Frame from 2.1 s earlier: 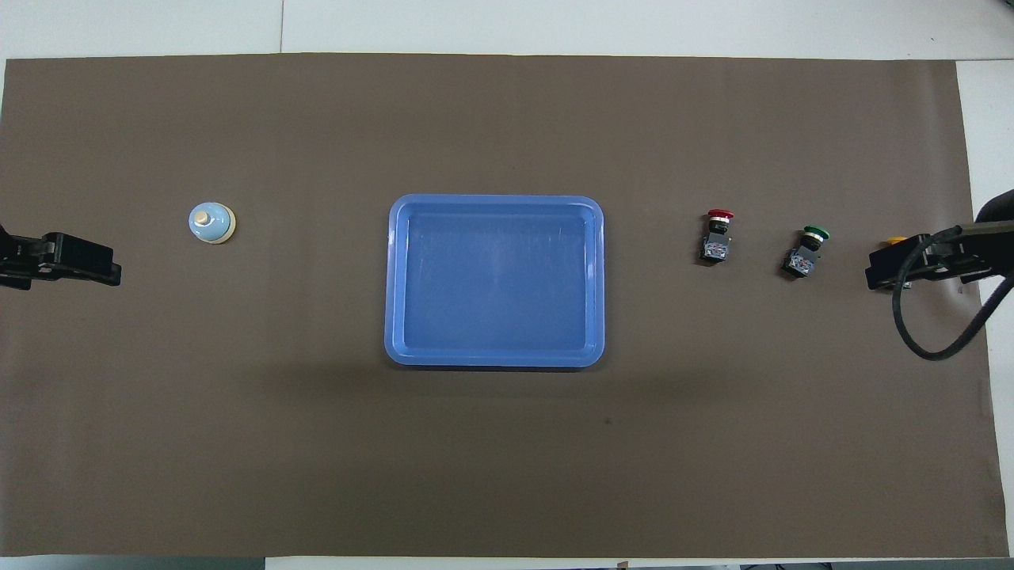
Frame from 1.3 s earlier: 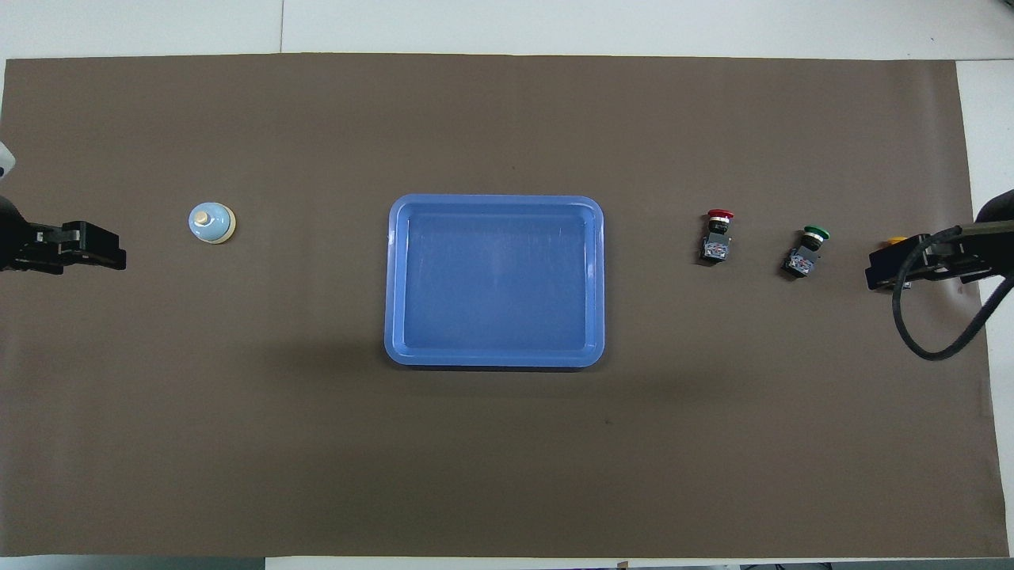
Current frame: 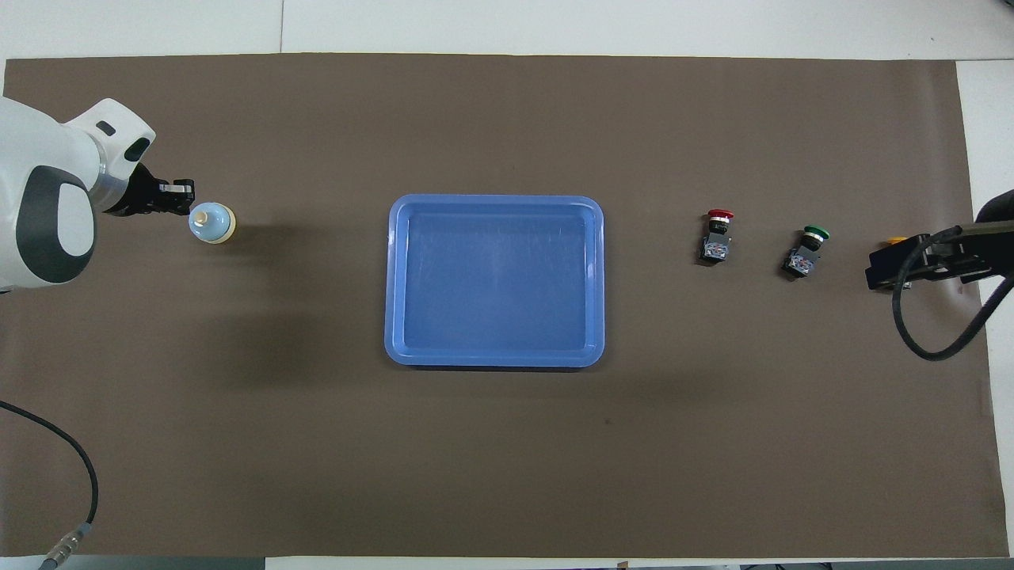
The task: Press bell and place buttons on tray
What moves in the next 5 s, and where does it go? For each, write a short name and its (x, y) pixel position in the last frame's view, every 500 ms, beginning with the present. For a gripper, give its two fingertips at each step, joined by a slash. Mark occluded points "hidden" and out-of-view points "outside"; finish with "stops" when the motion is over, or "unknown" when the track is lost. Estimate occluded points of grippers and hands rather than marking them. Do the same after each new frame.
robot's left gripper: (179, 209)/(178, 209) (188, 215)/(188, 215) (192, 217)/(192, 217) (140, 212)/(117, 216) (95, 249)/(9, 259) (105, 255)/(19, 263) (124, 260)/(39, 266) (130, 260)/(44, 265) (122, 258)/(36, 264) stops
robot's right gripper: (963, 271)/(875, 277) (963, 271)/(875, 277) (963, 271)/(875, 277) (963, 271)/(875, 277) (968, 272)/(880, 277) (945, 258)/(860, 263) (830, 247)/(758, 244) (771, 237)/(710, 229) (752, 230)/(697, 223) (746, 233)/(693, 226) (728, 239)/(703, 236)

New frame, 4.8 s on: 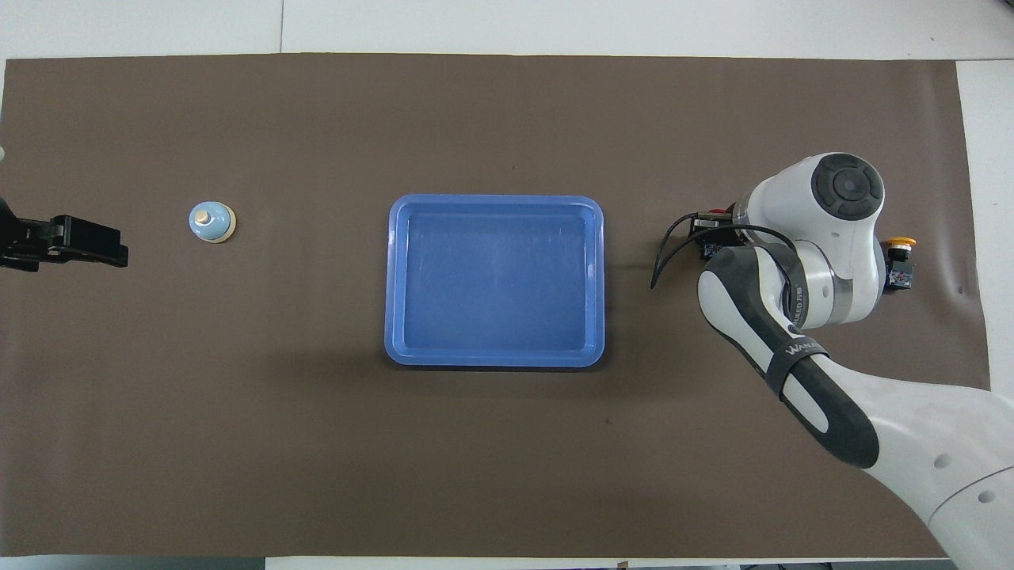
red push button: (718, 238) (716, 228) hidden hidden hidden (553, 279) stops
robot's right gripper: (734, 238)/(699, 234) (728, 237)/(703, 234) (669, 221)/(640, 218) (568, 268)/(541, 264) (561, 285)/(536, 281) (567, 284)/(539, 275) (604, 270)/(549, 249) (744, 234)/(682, 212) (842, 251)/(783, 232) (841, 257)/(786, 240) (824, 258)/(777, 242)

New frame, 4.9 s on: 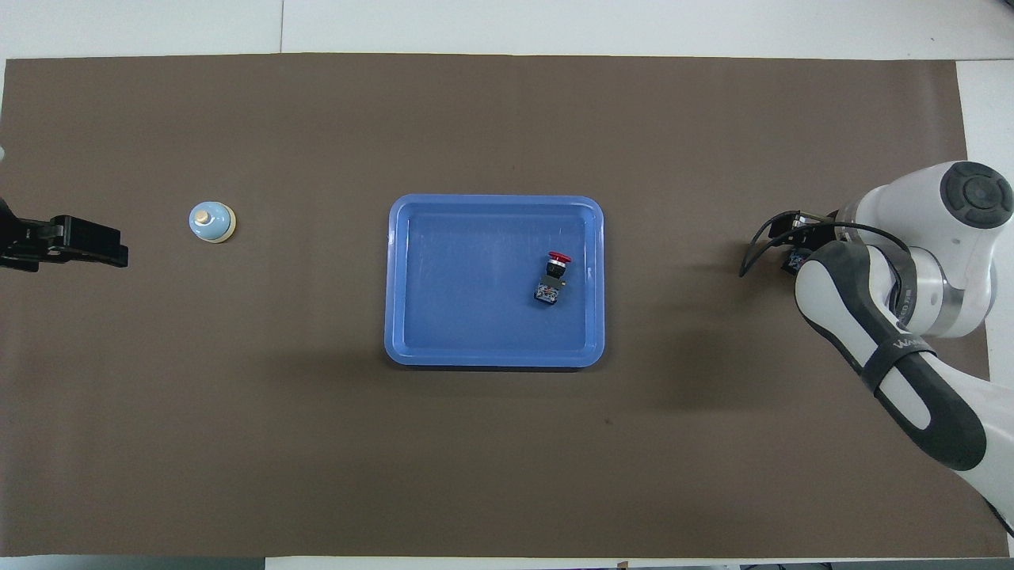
green push button: (806, 252) (806, 252) hidden hidden hidden hidden hidden (496, 293) stops
robot's right gripper: (827, 257)/(777, 241) (806, 256)/(781, 248) (782, 241)/(756, 234) (689, 228)/(660, 221) (533, 275)/(506, 266) (505, 289)/(480, 281) (511, 299)/(481, 289) (547, 287)/(492, 264) (718, 231)/(654, 209) (916, 210)/(847, 203) (961, 248)/(897, 238)

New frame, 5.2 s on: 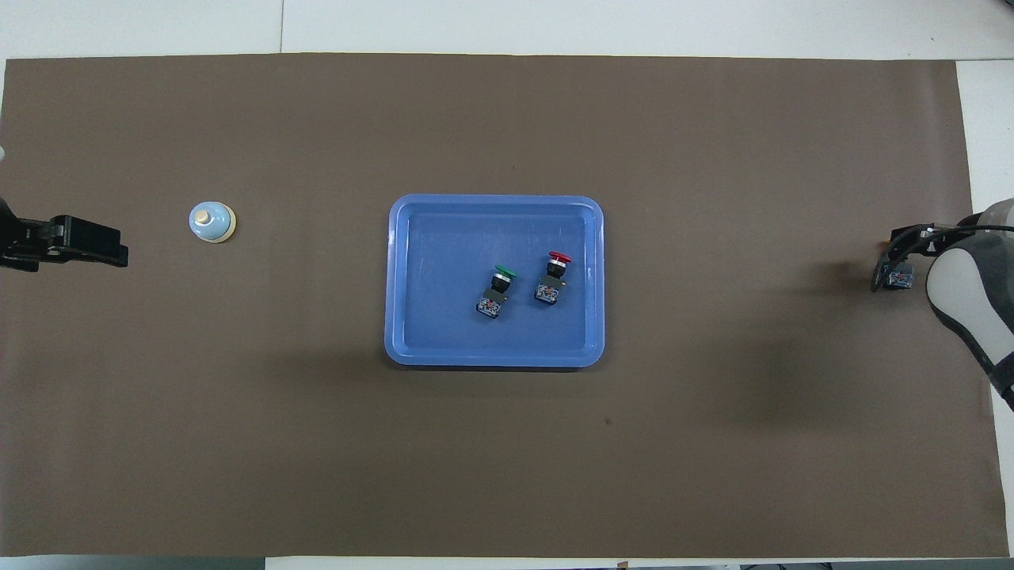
yellow push button: (898, 264) (898, 264) (898, 264) (857, 233) (703, 209) (548, 238) hidden hidden hidden hidden hidden
robot's right gripper: (960, 258)/(898, 246) (938, 276)/(879, 265) (910, 279)/(884, 275) (874, 247)/(846, 245) (729, 233)/(701, 228) (590, 265)/(562, 258) (495, 285)/(469, 277) (466, 307)/(442, 302) (456, 324)/(432, 320) (463, 335)/(412, 324) (509, 290)/(450, 267)

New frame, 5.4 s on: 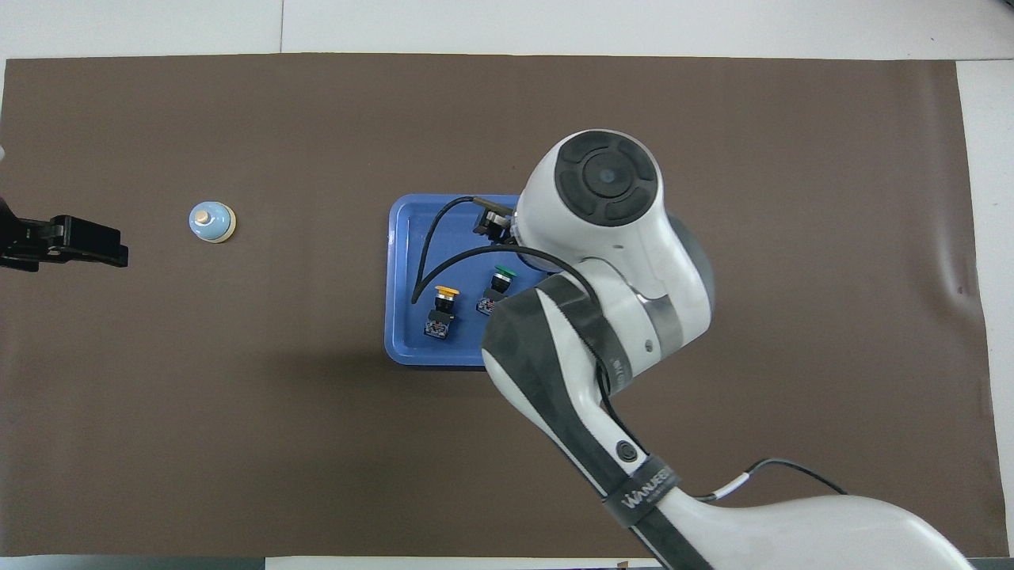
robot's left gripper: (116, 258)/(30, 265) (118, 252)/(34, 259) (141, 218)/(136, 219) (194, 211)/(194, 211) (181, 210)/(181, 210) (182, 210)/(182, 210) (193, 211)/(192, 211) (190, 212)/(190, 212) (141, 200)/(89, 205) (107, 244)/(21, 251) (111, 262)/(24, 269)
robot's right gripper: (624, 248)/(560, 222) (751, 218)/(680, 209) (909, 213)/(832, 220) (991, 263)/(900, 271) (994, 260)/(904, 268) (988, 260)/(898, 268) stops

